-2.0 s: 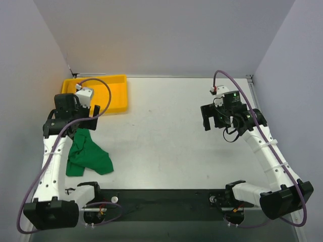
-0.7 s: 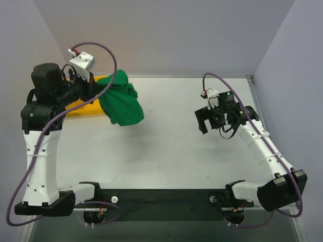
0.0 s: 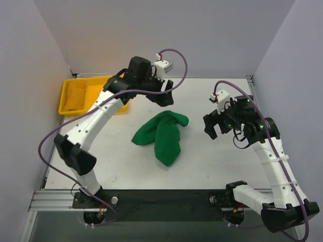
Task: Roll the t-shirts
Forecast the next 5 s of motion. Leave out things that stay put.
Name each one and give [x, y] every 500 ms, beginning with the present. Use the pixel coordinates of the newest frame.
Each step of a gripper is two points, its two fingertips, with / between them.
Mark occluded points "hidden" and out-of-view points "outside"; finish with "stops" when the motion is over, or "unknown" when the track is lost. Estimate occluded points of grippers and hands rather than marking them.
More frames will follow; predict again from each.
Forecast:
green t-shirt: [163, 135] [164, 137] [166, 135] [167, 135] [175, 145] [189, 162] [193, 166] stops
robot's left gripper: [162, 94]/[173, 102] [113, 91]/[126, 93] [93, 115]/[108, 116] [93, 115]/[108, 116] [112, 115]/[124, 120] [145, 150]/[150, 159] [165, 176]/[170, 186] [171, 180]/[172, 182] [155, 147]/[155, 147] [150, 157]/[153, 166] [158, 166]/[161, 177]
robot's right gripper: [205, 130]/[221, 117] [184, 158]/[188, 141] [175, 168]/[172, 153] [173, 134]/[173, 130] [210, 123]/[217, 117] [213, 126]/[223, 118] [217, 132]/[227, 127] [216, 132]/[227, 126] [214, 124]/[224, 119] [214, 127]/[223, 122] [216, 132]/[225, 126]

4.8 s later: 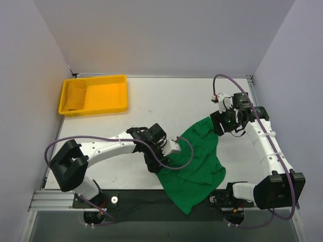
green t-shirt: [191, 166] [191, 166] [188, 163] [169, 151] [164, 148] [164, 145] [167, 122] [172, 121] [171, 108] [168, 126] [165, 145]
robot's left gripper: [156, 162]/[158, 173] [159, 170]/[160, 174] [148, 142]/[148, 142] [137, 113]/[137, 113] [138, 122]/[138, 122] [136, 122]/[136, 122] [126, 85]/[126, 85] [123, 85]/[123, 85] [119, 52]/[119, 52] [108, 75]/[108, 75] [138, 98]/[138, 98]
robot's right gripper: [215, 132]/[225, 126] [216, 132]/[226, 126] [214, 142]/[221, 134] [203, 139]/[206, 129] [198, 136]/[203, 129] [192, 128]/[193, 126] [224, 94]/[225, 93] [239, 142]/[240, 141] [245, 100]/[247, 100] [241, 121]/[243, 120] [216, 127]/[224, 123]

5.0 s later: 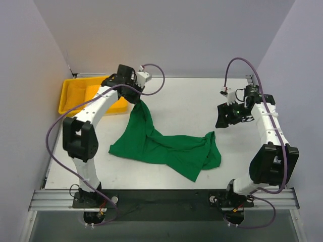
green t-shirt: [165, 146] [165, 147] [165, 147] [164, 147] [163, 145] [169, 131] [193, 102] [199, 98] [198, 107] [195, 124] [185, 140]
robot's left gripper: [139, 101]/[139, 101] [143, 107]/[143, 107] [140, 118]/[140, 118] [141, 117]/[141, 117] [141, 116]/[141, 116] [138, 87]/[138, 87] [132, 55]/[132, 55] [120, 48]/[120, 48] [89, 46]/[89, 46] [92, 49]/[92, 49] [138, 91]/[138, 91]
robot's right gripper: [216, 126]/[224, 123] [198, 167]/[195, 158] [199, 182]/[194, 175] [195, 183]/[191, 178] [195, 171]/[194, 170] [230, 114]/[232, 113] [260, 60]/[262, 60] [279, 51]/[282, 50] outside [317, 51]/[322, 50] [235, 86]/[237, 85]

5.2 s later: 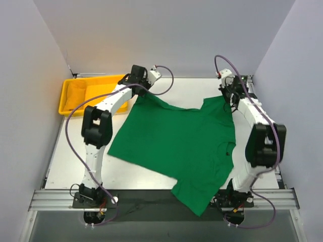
green t-shirt: [182, 144] [183, 133] [184, 128] [183, 128] [183, 130] [182, 132] [182, 134] stops
robot's left gripper: [144, 91]/[144, 91] [145, 84]/[145, 84] [148, 79]/[148, 79] [152, 76]/[152, 76] [147, 76]/[147, 76] [145, 78]/[145, 78] [141, 82]/[141, 82] [136, 102]/[136, 102] [132, 82]/[129, 92] [149, 87]/[149, 87] [146, 97]/[146, 97]
robot's right gripper: [226, 96]/[227, 95] [231, 85]/[233, 84] [232, 89]/[233, 88] [235, 91]/[236, 91] [236, 100]/[238, 99] [225, 109]/[226, 108] [220, 117]/[222, 117] [216, 131]/[217, 130] [220, 123]/[228, 121] [220, 125]/[227, 124] [226, 125]/[229, 124]

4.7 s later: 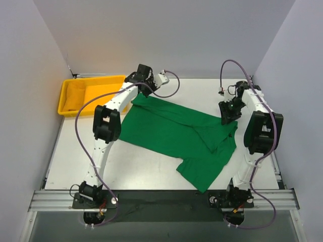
green t-shirt: [182, 136] [182, 136] [182, 136] [182, 136] [184, 136] [190, 134] [193, 134] [194, 135] [191, 133] [188, 130] [188, 129]
robot's left gripper: [151, 93]/[151, 93] [145, 100]/[145, 100] [145, 101]/[145, 101] [144, 102]/[144, 102] [146, 103]/[146, 103] [146, 102]/[146, 102] [146, 102]/[146, 102] [145, 102]/[145, 102] [142, 105]/[142, 105] [135, 110]/[135, 110] [137, 112]/[137, 112]
robot's right gripper: [222, 124]/[227, 123] [231, 124]/[235, 124] [235, 126]/[238, 126] [238, 126]/[239, 126] [236, 117]/[238, 117] [240, 113]/[242, 112] [245, 118]/[253, 116] [237, 120]/[238, 119] [236, 119]/[237, 119] [228, 107]/[229, 106] [223, 102]/[228, 99]

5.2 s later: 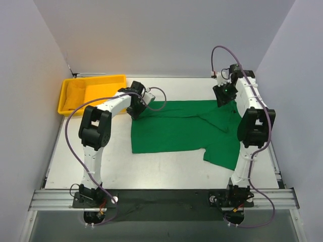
robot's left gripper: [136, 119]/[136, 119] [138, 119]/[138, 119] [137, 112]/[137, 112] [136, 112]/[136, 112] [135, 106]/[135, 106] [135, 107]/[135, 107] [136, 111]/[136, 111] [137, 103]/[137, 103] [135, 87]/[143, 93] [134, 103]/[142, 110] [129, 109]/[136, 115]
robot's right gripper: [218, 107]/[222, 105] [207, 116]/[212, 113] [206, 117]/[211, 115] [208, 116]/[210, 116] [202, 123]/[206, 121] [206, 117]/[210, 114] [223, 112]/[225, 111] [225, 110]/[227, 109] [224, 110]/[233, 103] [234, 161]/[232, 151] [231, 167]/[229, 159]

